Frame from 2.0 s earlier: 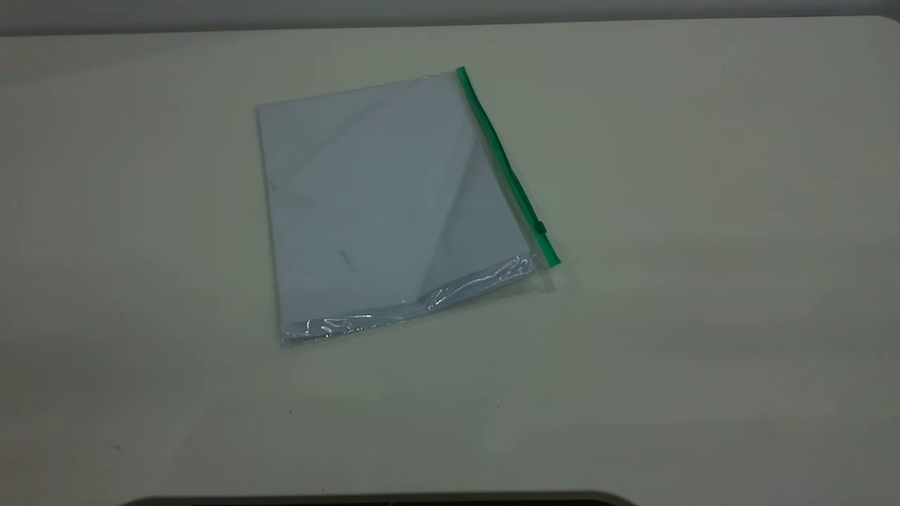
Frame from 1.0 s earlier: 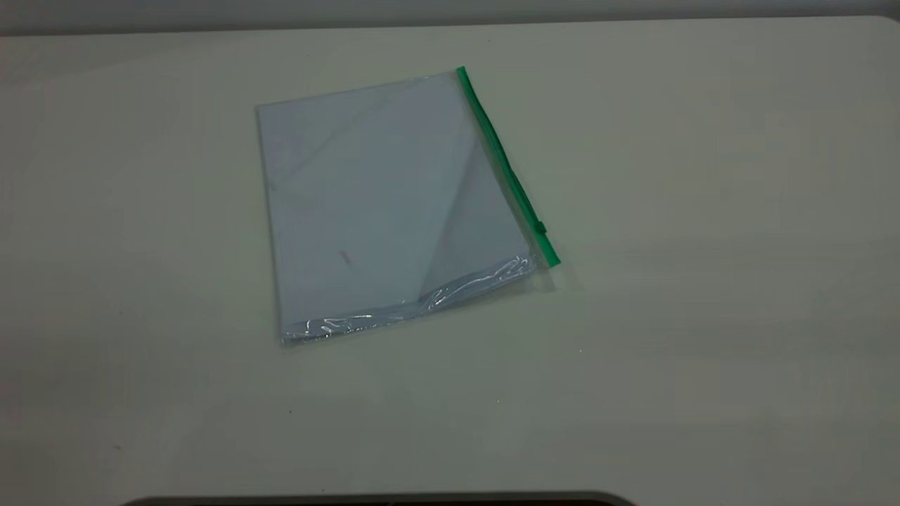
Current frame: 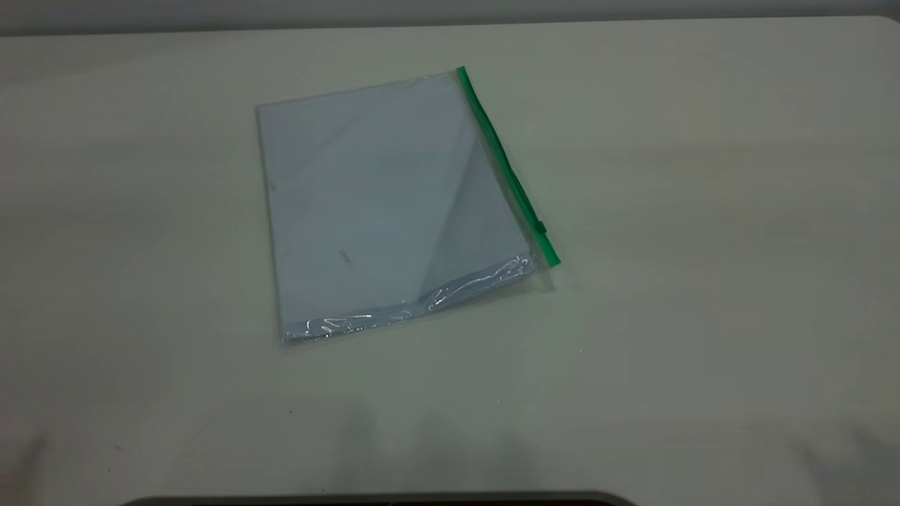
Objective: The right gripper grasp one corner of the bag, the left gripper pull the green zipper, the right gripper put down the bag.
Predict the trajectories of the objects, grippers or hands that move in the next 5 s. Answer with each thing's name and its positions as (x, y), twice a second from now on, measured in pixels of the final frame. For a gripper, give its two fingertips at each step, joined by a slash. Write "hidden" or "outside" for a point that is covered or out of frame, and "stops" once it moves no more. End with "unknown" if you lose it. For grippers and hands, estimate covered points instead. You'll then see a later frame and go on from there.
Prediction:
clear document bag with green zipper: (391, 205) (391, 205) (391, 205) (391, 205) (391, 205) (391, 205) (391, 205) (391, 205) (391, 204) (395, 255) (462, 166)
robot's right gripper: outside (724, 94)/(768, 108) (576, 269)/(612, 282) (514, 259)/(544, 278) (517, 249)/(545, 272) (534, 257)/(562, 278) (522, 250)/(548, 273) (518, 259)/(534, 275) (493, 251)/(506, 264) (486, 264)/(488, 266) (602, 92)/(604, 92)

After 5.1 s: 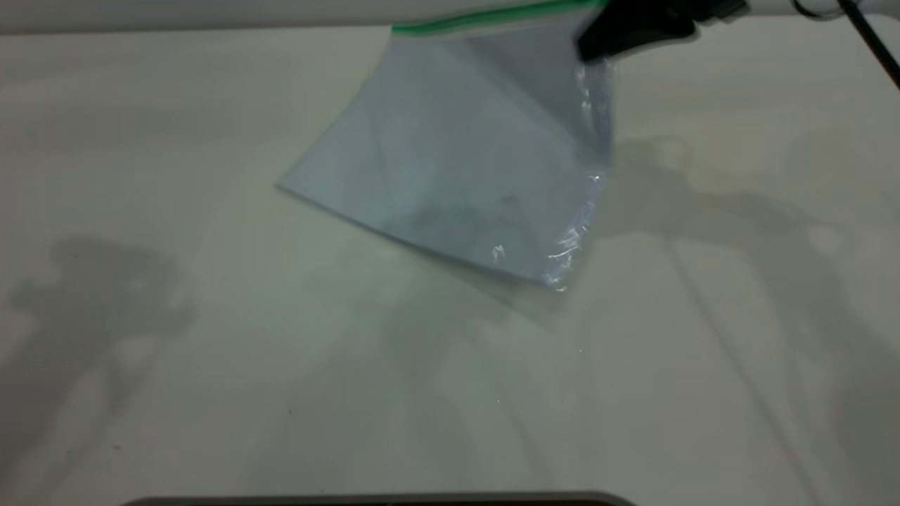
clear document bag with green zipper: (475, 146) (417, 216) (412, 202) (411, 202) (411, 201) (411, 200) (418, 195) (441, 190) (458, 191) stops
robot's left gripper: outside outside outside/(439, 13) (488, 0)/(498, 25) (497, 19)/(506, 35) (498, 28)/(503, 36) (498, 36)/(500, 39) (484, 29)/(485, 31) (451, 67)/(452, 69) (403, 87)/(405, 90) (349, 107)/(350, 109)
robot's right gripper: (582, 54)/(584, 55) (514, 113)/(516, 113) (513, 92)/(515, 92) (510, 89)/(512, 89) (509, 88)/(511, 87) (508, 85)/(510, 85) (514, 80)/(516, 80) (538, 46)/(540, 46) (547, 48)/(549, 48) (544, 42)/(546, 43) (542, 40)/(544, 40)

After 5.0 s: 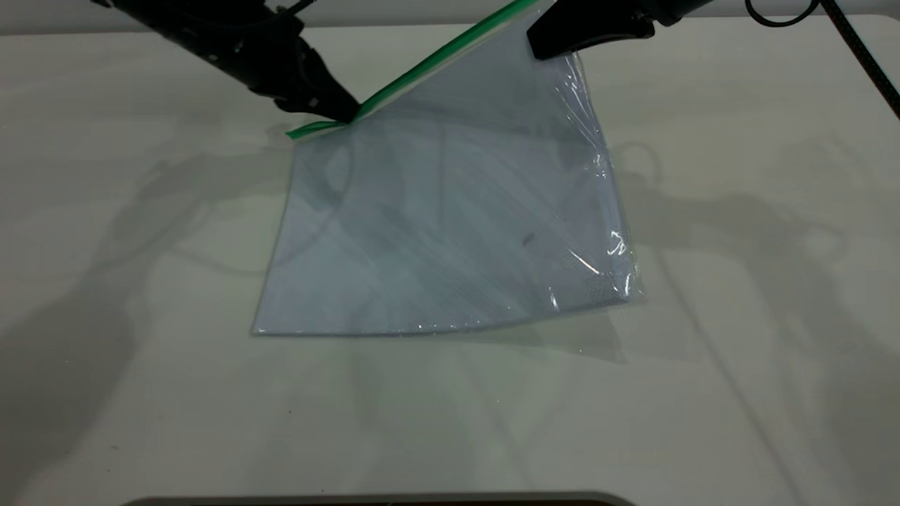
clear document bag with green zipper: (456, 190) (456, 188) (456, 186) (454, 205) (454, 232) stops
robot's left gripper: (349, 107)/(350, 109) (292, 101)/(294, 103) (277, 100)/(280, 103) outside outside outside outside outside outside outside outside
robot's right gripper: (542, 40)/(544, 40) (540, 36)/(542, 36) (540, 36)/(542, 36) (544, 75)/(556, 76) outside outside outside outside outside outside outside

